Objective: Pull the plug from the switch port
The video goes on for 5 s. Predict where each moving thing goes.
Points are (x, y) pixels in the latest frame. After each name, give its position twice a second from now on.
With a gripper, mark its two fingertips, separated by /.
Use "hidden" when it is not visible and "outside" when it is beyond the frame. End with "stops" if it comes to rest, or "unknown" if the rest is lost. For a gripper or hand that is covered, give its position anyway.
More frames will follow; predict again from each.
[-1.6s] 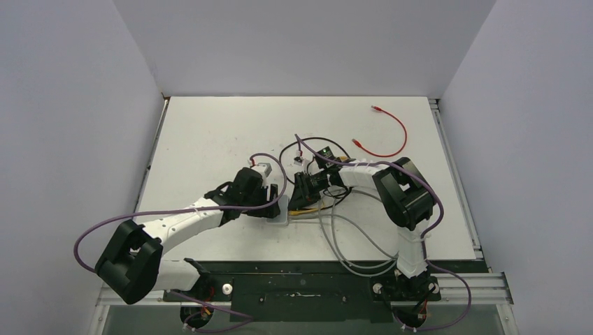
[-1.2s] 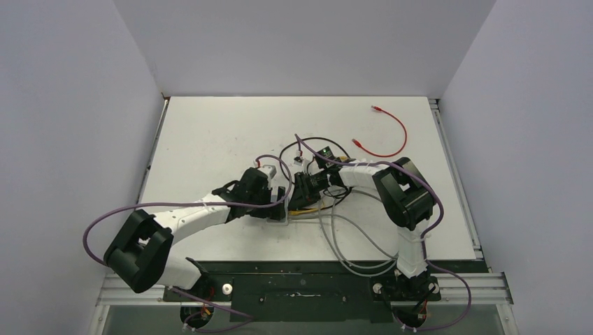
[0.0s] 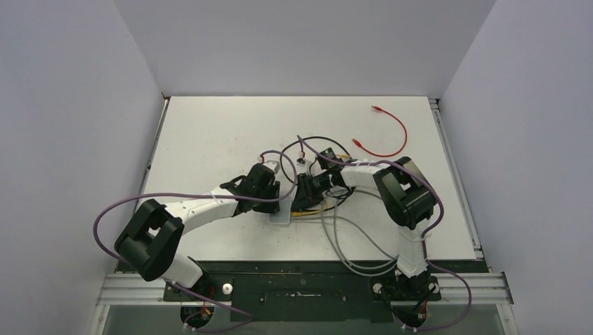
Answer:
small white network switch: (281, 208) (280, 209) (278, 207) (278, 203) (274, 194) (272, 190) (272, 189) (273, 189) (271, 188) (271, 187) (286, 197)
black ethernet cable: (318, 171) (318, 171) (318, 170) (319, 170) (319, 168) (319, 167) (319, 167) (319, 167) (321, 166) (326, 166) (338, 176)
yellow ethernet cable: (320, 188) (319, 188) (318, 187) (317, 185) (313, 181) (312, 179) (312, 179) (312, 179) (311, 178) (311, 177) (319, 184)
coiled grey ethernet cable: (359, 230) (359, 230) (359, 229) (359, 228) (356, 224) (356, 222) (356, 221) (357, 221) (357, 220) (359, 219) (366, 226)
robot's left gripper: (271, 208)/(278, 209) (263, 209)/(287, 213) (261, 213)/(286, 218) (259, 202)/(279, 199) (266, 198)/(277, 194) (271, 193)/(277, 190) (277, 191)/(278, 190) (277, 192)/(278, 190) (276, 191)/(277, 190) (275, 189)/(276, 188) (291, 201)/(293, 200)
robot's right gripper: (292, 210)/(294, 210) (291, 209)/(294, 209) (290, 207)/(293, 207) (290, 203)/(292, 202) (285, 191)/(287, 190) (285, 189)/(287, 189) (285, 189)/(286, 189) (286, 189)/(288, 189) (290, 188)/(292, 188) (298, 185)/(301, 184) (299, 169)/(301, 169)

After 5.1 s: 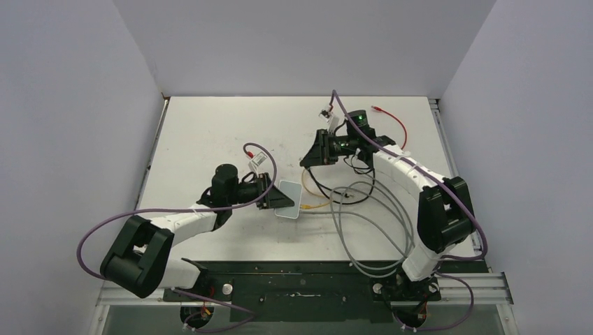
small white network switch: (288, 199) (288, 205) (286, 214) (284, 220) (281, 225) (266, 225) (253, 225) (242, 223) stops
black ethernet cable: (340, 178) (348, 176) (342, 163) (351, 134) (359, 110) (361, 114) (369, 113) (382, 105) (399, 110) (379, 121) (358, 136)
yellow ethernet cable: (320, 185) (323, 187) (321, 192) (322, 195) (321, 198) (312, 197) (302, 193) (278, 191) (266, 184) stops
coiled grey ethernet cable: (367, 227) (366, 229) (365, 233) (363, 234) (361, 234) (356, 230) (348, 227) (338, 221) stops
robot's left gripper: (292, 202)/(294, 202) (292, 207)/(294, 207) (289, 218)/(292, 218) (285, 225)/(288, 225) (282, 229)/(286, 229) (267, 225)/(272, 224) (252, 227)/(257, 226) (241, 225)/(246, 223) stops
robot's right gripper: (301, 164)/(304, 164) (314, 123)/(316, 124) (317, 86)/(320, 87) (360, 25)/(362, 26) outside outside outside outside outside (402, 19)/(404, 21) (393, 62)/(395, 64)

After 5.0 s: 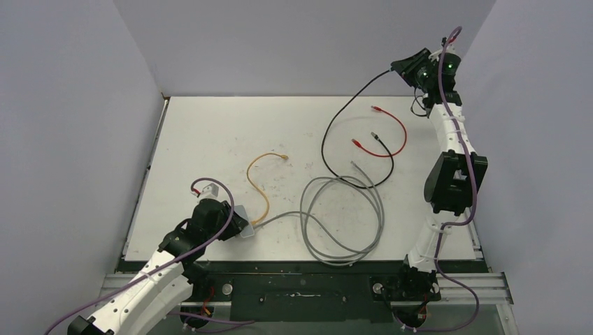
small white network switch: (242, 222) (243, 222) (244, 222) (246, 220) (251, 212) (256, 203) (259, 194) (258, 188) stops
yellow ethernet cable: (262, 183) (262, 183) (260, 184) (259, 184) (266, 183) (278, 183) (287, 183) (290, 182) stops
coiled grey ethernet cable: (335, 218) (335, 218) (336, 219) (336, 219) (339, 219) (343, 218) stops
robot's left gripper: (241, 225)/(246, 222) (241, 225)/(246, 222) (243, 224)/(247, 222) (246, 223)/(251, 221) (250, 215)/(254, 213) (259, 205)/(262, 204) (263, 195)/(265, 194) (262, 189)/(264, 189) stops
robot's right gripper: (392, 65)/(395, 67) (395, 85)/(404, 94) (401, 78)/(420, 95) (365, 98)/(385, 113) (327, 133)/(347, 143) (303, 155)/(319, 159) (292, 166)/(303, 166) (287, 172)/(295, 169) (281, 181)/(287, 178) (274, 190)/(277, 186) (271, 192)/(275, 188)

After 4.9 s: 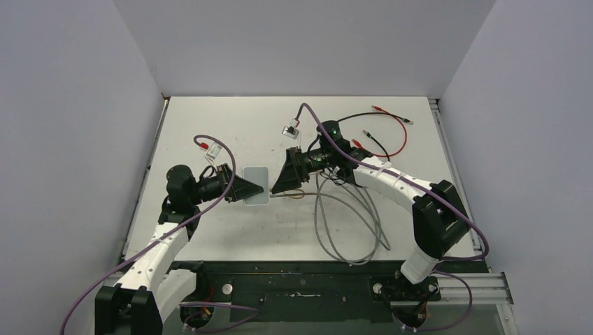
small white network switch: (256, 186) (256, 186) (256, 186) (256, 186) (256, 186) (256, 187) (256, 188) (253, 185) (254, 187) (266, 199) (267, 204)
yellow ethernet cable: (293, 180) (293, 181) (294, 183) (295, 184) (296, 186) (298, 187) (299, 189) (304, 187) (301, 182) (296, 172) (292, 150)
coiled grey ethernet cable: (346, 214) (346, 214) (346, 214) (346, 214) (346, 214) (346, 214) (346, 215) (343, 213) (344, 214) (346, 222) (347, 226)
robot's left gripper: (261, 187)/(262, 187) (261, 187)/(262, 187) (261, 187)/(262, 187) (261, 187)/(262, 187) (261, 187)/(262, 187) (261, 188)/(262, 188) (261, 189)/(262, 189) (258, 187)/(259, 186) (259, 188)/(260, 188) (271, 201)/(272, 201) (272, 206)/(273, 205)
robot's right gripper: (272, 191)/(275, 187) (270, 195)/(272, 193) (269, 194)/(272, 191) (267, 192)/(271, 189) (269, 191)/(270, 190) (270, 191)/(270, 191) (271, 192)/(272, 191) (278, 189)/(279, 189) (275, 178)/(275, 178) (267, 157)/(268, 157) (264, 134)/(265, 133)

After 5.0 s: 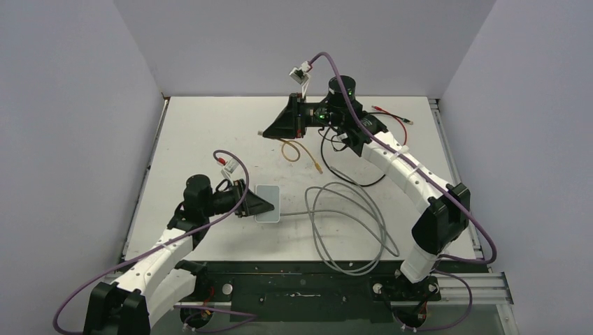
yellow ethernet cable: (292, 150) (323, 126) (338, 129) (337, 120) (359, 97) (369, 108) (364, 122) (347, 131) (343, 135) stops
robot's right gripper: (264, 133)/(265, 132) (298, 99)/(299, 99) (310, 99)/(312, 98) (309, 89)/(312, 89) (334, 56)/(337, 56) (350, 68)/(352, 69) (327, 100)/(330, 100) (316, 115)/(323, 115) (319, 112)/(338, 113) (319, 132)/(337, 134) (321, 150)/(338, 152)

